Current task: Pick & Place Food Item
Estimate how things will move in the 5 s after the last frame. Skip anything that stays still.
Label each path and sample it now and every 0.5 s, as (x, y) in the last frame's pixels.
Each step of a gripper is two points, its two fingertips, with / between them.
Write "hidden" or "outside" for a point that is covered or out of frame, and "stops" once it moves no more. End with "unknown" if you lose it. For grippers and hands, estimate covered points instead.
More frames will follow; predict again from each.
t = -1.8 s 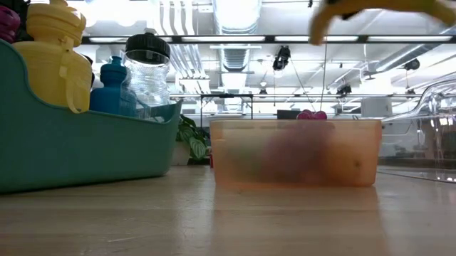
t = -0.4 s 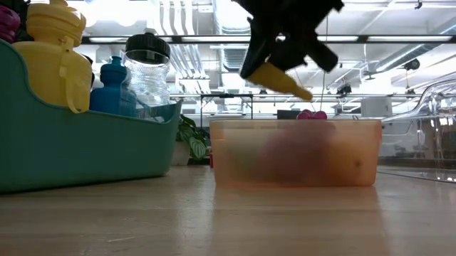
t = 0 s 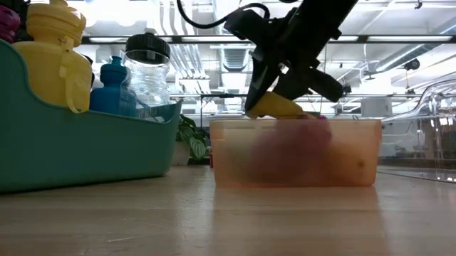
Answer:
yellow banana: (278, 107) (272, 103) (267, 129) (270, 135) stops
robot's right gripper: (248, 107)/(258, 112) (239, 100)/(251, 108) (234, 94)/(257, 108) (243, 39)/(262, 56) (259, 14)/(274, 33) (302, 13)/(313, 36) (319, 15)/(322, 36) (284, 46)/(292, 62) (251, 53)/(262, 67) (240, 57)/(253, 70) (236, 77)/(248, 89)

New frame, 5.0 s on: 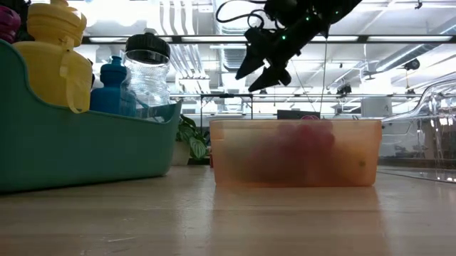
yellow water bottle: (51, 90) (56, 91) (60, 93) stops
robot's left gripper: (92, 58)/(90, 56) (92, 58)/(90, 56) (94, 58)/(92, 57) (88, 45)/(86, 43) outside outside outside outside outside (196, 42)/(196, 41) (199, 58)/(199, 56)
robot's right gripper: (236, 77)/(248, 89) (235, 75)/(244, 87) (234, 72)/(244, 87) (233, 71)/(244, 86) (234, 71)/(244, 86) (234, 74)/(245, 86) (234, 74)/(246, 86) (231, 70)/(244, 83) (229, 67)/(241, 81) (229, 66)/(238, 79) (220, 83)/(228, 90)

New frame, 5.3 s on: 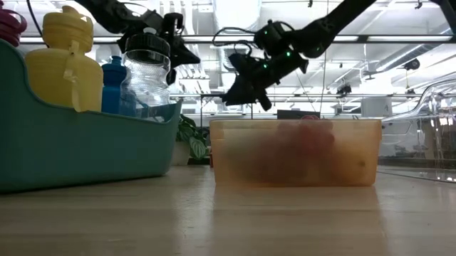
red soda can: (223, 158) (223, 158) (223, 158) (223, 158) (223, 158) (223, 158) (223, 158) (222, 157) (219, 155) (217, 154) (215, 152)
robot's left gripper: (200, 57)/(200, 56) (205, 64)/(205, 62) (206, 74)/(207, 72) (195, 97)/(196, 96) (201, 129)/(202, 129) (210, 142)/(211, 141) (213, 147)/(214, 146) (207, 150)/(208, 150) (204, 152)/(205, 152) (199, 155)/(200, 154) (198, 155)/(199, 154)
robot's right gripper: (224, 101)/(226, 104) (232, 110)/(232, 110) (234, 112)/(234, 113) (235, 122)/(235, 122) (235, 138)/(235, 138) (245, 146)/(245, 146) (244, 145)/(244, 145) (244, 145)/(244, 145) (237, 140)/(238, 141) (234, 139)/(235, 139) (224, 145)/(225, 145)

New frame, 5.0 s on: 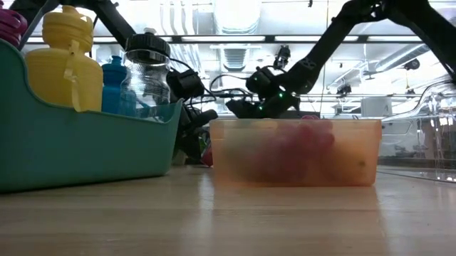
robot's left gripper: (198, 155)/(199, 154) (194, 158)/(195, 158) (195, 146)/(196, 145) (197, 96)/(198, 95) (197, 71)/(198, 70) (199, 68)/(200, 67) stops
robot's right gripper: (224, 145)/(225, 145) (216, 136)/(216, 136) (217, 137)/(217, 137) (225, 133)/(225, 133) (248, 116)/(248, 116) (273, 109)/(273, 110) stops

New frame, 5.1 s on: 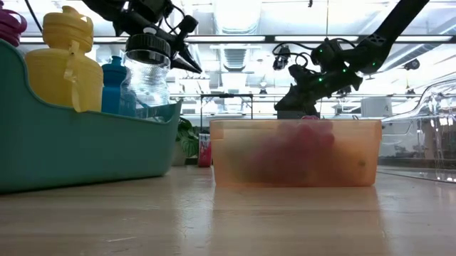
robot's left gripper: (201, 68)/(202, 67) (194, 36)/(194, 35) (193, 35)/(194, 34) (193, 35)/(194, 34) (193, 35)/(194, 34) (193, 36)/(193, 35) (192, 37)/(193, 36) (191, 41)/(191, 40) (190, 42)/(190, 41) stops
robot's right gripper: (274, 107)/(274, 107) (274, 107)/(274, 107) (274, 107)/(274, 107) (274, 107)/(274, 107) (254, 83)/(254, 83) (223, 71)/(224, 71) (217, 83)/(218, 83) (206, 97)/(217, 106) (192, 114)/(210, 124) (187, 124)/(207, 132) (194, 124)/(215, 129)

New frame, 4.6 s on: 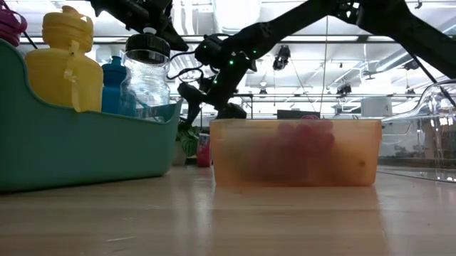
robot's right gripper: (188, 124)/(208, 131) (194, 124)/(215, 129) (200, 128)/(221, 134) (199, 125)/(220, 134) (199, 124)/(219, 137) (201, 126)/(221, 138) (196, 129)/(216, 141) (197, 133)/(218, 144) (197, 133)/(218, 144) (201, 136)/(215, 143) (205, 139)/(214, 143)

